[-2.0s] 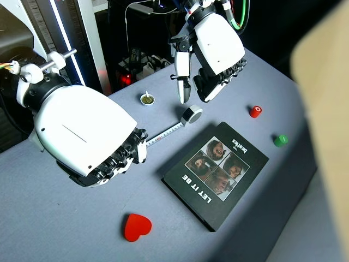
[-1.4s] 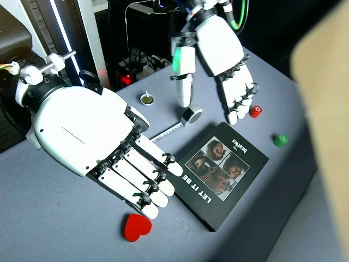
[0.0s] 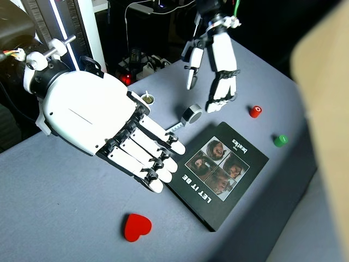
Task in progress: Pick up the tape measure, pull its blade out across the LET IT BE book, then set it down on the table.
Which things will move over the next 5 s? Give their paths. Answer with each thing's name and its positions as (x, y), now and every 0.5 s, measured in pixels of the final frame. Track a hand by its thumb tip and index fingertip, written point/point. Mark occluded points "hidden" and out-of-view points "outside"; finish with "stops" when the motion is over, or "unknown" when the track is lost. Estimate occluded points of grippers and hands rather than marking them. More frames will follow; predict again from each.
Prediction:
grey tape measure: (191, 115) (191, 115) (191, 115) (191, 115) (190, 115) (189, 115) (184, 110) (199, 107) (220, 105) (248, 102) (255, 104)
left robot hand: (148, 112)/(183, 151) (148, 112)/(183, 151) (148, 111)/(183, 150) (148, 111)/(183, 150) (147, 111)/(183, 150) (147, 111)/(183, 150) (147, 111)/(184, 149) (160, 112)/(192, 141) (179, 113)/(208, 135) (212, 121)/(241, 142) (218, 135)/(245, 154)
right robot hand: (189, 88)/(209, 111) (189, 94)/(207, 115) (190, 102)/(208, 121) (188, 103)/(205, 122) (186, 104)/(203, 123) (183, 105)/(200, 124) (178, 104)/(189, 119) (193, 103)/(203, 118) (213, 101)/(223, 117) (240, 98)/(252, 116) (246, 98)/(259, 117)

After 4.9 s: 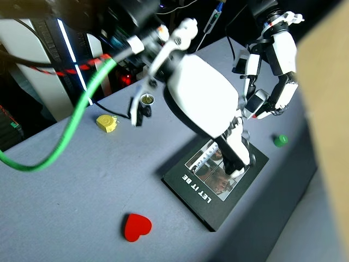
left robot hand: (218, 134)/(245, 153) (218, 142)/(243, 159) (218, 151)/(240, 165) (216, 154)/(237, 167) (214, 156)/(235, 167) (213, 156)/(230, 166) (212, 158)/(222, 165) (206, 165)/(212, 171) (195, 179)/(202, 186) (188, 197)/(195, 204) (180, 214)/(188, 222)

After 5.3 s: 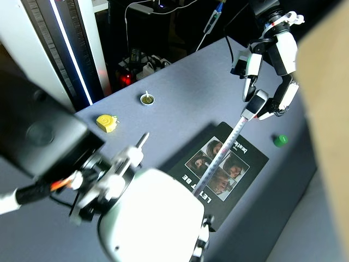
grey tape measure: (255, 104) (255, 104) (256, 104) (256, 105) (260, 106) (264, 108) (267, 110) (263, 112) stops
left robot hand: (176, 225)/(184, 233) (174, 227)/(184, 235) (175, 222)/(191, 234) (177, 207)/(212, 233) (176, 176)/(217, 210) (175, 145)/(222, 186) (174, 120)/(226, 167) (174, 119)/(224, 165) (174, 119)/(223, 163) stops
right robot hand: (245, 100)/(260, 118) (245, 100)/(260, 118) (245, 100)/(261, 118) (246, 101)/(261, 119) (251, 102)/(265, 119) (256, 104)/(269, 120) (259, 105)/(271, 121) (255, 108)/(266, 124) stops

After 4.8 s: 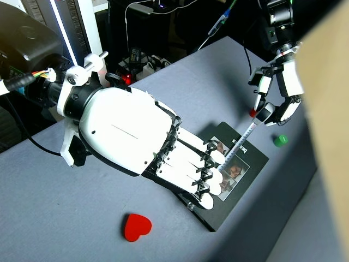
grey tape measure: (264, 113) (260, 113) (239, 92) (226, 99) (215, 105) (214, 109) (214, 112) (214, 114) stops
left robot hand: (173, 118)/(222, 162) (172, 118)/(221, 163) (174, 120)/(224, 165) (173, 118)/(223, 162) (172, 116)/(222, 160) (173, 116)/(223, 158) (174, 117)/(221, 158) (174, 119)/(217, 160) (174, 120)/(213, 163) (171, 120)/(199, 153) (166, 121)/(182, 141)
right robot hand: (256, 109)/(267, 124) (251, 109)/(263, 125) (232, 87)/(242, 104) (220, 94)/(228, 110) (210, 100)/(218, 116) (210, 103)/(220, 119) (213, 103)/(227, 121) (220, 101)/(240, 121) (228, 98)/(254, 122) (222, 101)/(247, 118) (214, 105)/(236, 113)

